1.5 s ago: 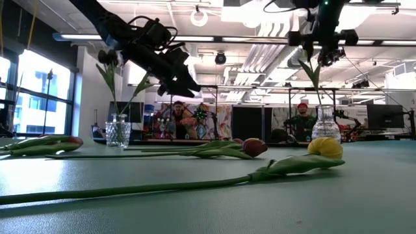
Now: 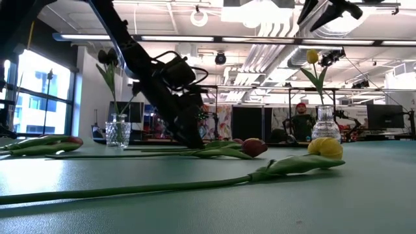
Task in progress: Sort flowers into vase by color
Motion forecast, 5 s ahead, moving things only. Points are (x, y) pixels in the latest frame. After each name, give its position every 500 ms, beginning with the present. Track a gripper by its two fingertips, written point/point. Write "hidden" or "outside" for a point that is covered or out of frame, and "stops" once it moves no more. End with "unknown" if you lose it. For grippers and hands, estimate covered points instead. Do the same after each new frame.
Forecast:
yellow tulip: (192, 147) (192, 147) (193, 144) (227, 69) (232, 36) (234, 25) (258, 27) (294, 34) (323, 44) (328, 56) (325, 76)
robot's left gripper: (194, 156)/(200, 156) (197, 160)/(199, 161) (199, 146)/(199, 145) (231, 66)/(231, 66) (238, 20)/(238, 20) (241, 17)/(241, 17) (241, 25)/(241, 23) (225, 85)/(229, 78) (222, 89)/(226, 82) stops
robot's right gripper: (300, 23)/(310, 29) (298, 19)/(306, 25) (293, 8)/(297, 13) outside/(287, 10) outside outside outside outside (326, 7)/(326, 7) (326, 17)/(326, 17) (323, 28)/(333, 28)

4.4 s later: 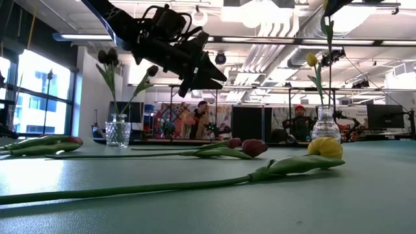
yellow tulip: (329, 52) (326, 72) (323, 92) stops
yellow tulip: (203, 178) (203, 178) (203, 178) (203, 178) (203, 178) (203, 178) (203, 178) (204, 179) (227, 153) (259, 116) (287, 47)
robot's left gripper: (222, 87)/(226, 81) (223, 87)/(227, 80) (229, 74)/(232, 67) (241, 54)/(242, 43) (264, 81)/(272, 66) (304, 142)/(318, 127) (294, 159)/(309, 147) (295, 174)/(311, 163) (313, 163)/(314, 162) (323, 80)/(324, 80) (299, 14)/(299, 14)
robot's right gripper: (328, 13)/(328, 13) (323, 28)/(331, 28) (321, 14)/(334, 16) (318, 6)/(327, 16) (307, 8)/(313, 21) (316, 6)/(320, 22) outside/(326, 14) outside/(329, 13) outside/(335, 13) outside/(344, 14) outside

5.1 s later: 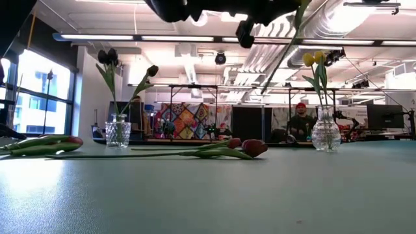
yellow tulip: (291, 34) (291, 30) (294, 30) (306, 32) (304, 51) (308, 57) (317, 55) (326, 52) (326, 63) (323, 73) (328, 83)
robot's left gripper: (299, 7)/(299, 7) outside outside outside (293, 51)/(302, 39) (280, 71)/(287, 61) (264, 78)/(269, 70) (261, 79)/(266, 71) stops
robot's right gripper: outside outside outside outside (296, 14)/(296, 15) (310, 22)/(311, 22) (321, 25)/(321, 25) (324, 12)/(324, 12) (326, 19)/(326, 19) (314, 33)/(320, 32) (312, 33)/(325, 32)

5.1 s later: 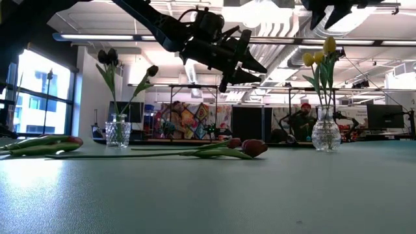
robot's left gripper: (261, 80)/(266, 72) (255, 85)/(260, 78) (257, 85)/(263, 78) (260, 84)/(266, 77) (263, 84)/(270, 76) (259, 94)/(266, 86) (246, 107)/(253, 101) (224, 98)/(231, 93) (220, 91)/(226, 86) (215, 87)/(221, 83) (198, 97)/(203, 92)
robot's right gripper: (312, 28)/(325, 27) (299, 17)/(307, 27) (281, 22)/(287, 36) (282, 21)/(287, 36) (284, 16)/(288, 32) (276, 22)/(281, 38) (282, 27)/(287, 43) (287, 54)/(294, 70) (282, 48)/(288, 68) (284, 41)/(289, 61) (285, 41)/(289, 61)

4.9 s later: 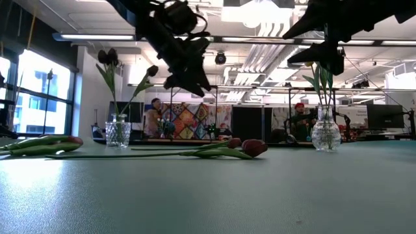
red tulip: (196, 147) (196, 147) (196, 147) (195, 147) (193, 146) (189, 146) (196, 134) (228, 86) (253, 38) (254, 34) (256, 29)
robot's left gripper: (204, 96)/(209, 91) (204, 113)/(209, 108) (208, 133)/(214, 132) (197, 144)/(203, 144) (183, 151)/(186, 152) (177, 155)/(177, 155) (180, 148)/(180, 148) (232, 84)/(232, 84) (262, 26)/(262, 26) (270, 12)/(270, 12) (268, 24)/(268, 22)
robot's right gripper: (285, 41)/(289, 61) (277, 36)/(281, 53) (274, 35)/(280, 54) (277, 44)/(284, 62) (278, 47)/(286, 65) (279, 45)/(286, 64) (280, 41)/(287, 62) (287, 22)/(292, 43) (283, 1)/(285, 22) outside/(271, 20) (271, 11)/(271, 12)

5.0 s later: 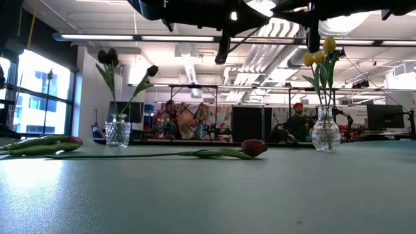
red tulip: (256, 29) (298, 9) hidden hidden hidden hidden hidden hidden hidden hidden hidden
red tulip: (179, 153) (179, 153) (179, 153) (179, 153) (179, 153) (179, 153) (179, 153) (179, 153) (179, 153) (184, 152) (254, 66)
robot's left gripper: (268, 24)/(268, 22) (253, 62)/(258, 54) (252, 67)/(257, 59) (256, 62)/(262, 53) (258, 56)/(266, 47) (254, 61)/(262, 52) (214, 104)/(220, 101) (189, 142)/(195, 140) (175, 154)/(180, 153) (170, 171)/(171, 171) (257, 69)/(257, 69)
robot's right gripper: (271, 11)/(271, 12) (302, 33)/(302, 34) outside outside outside outside outside outside outside outside outside

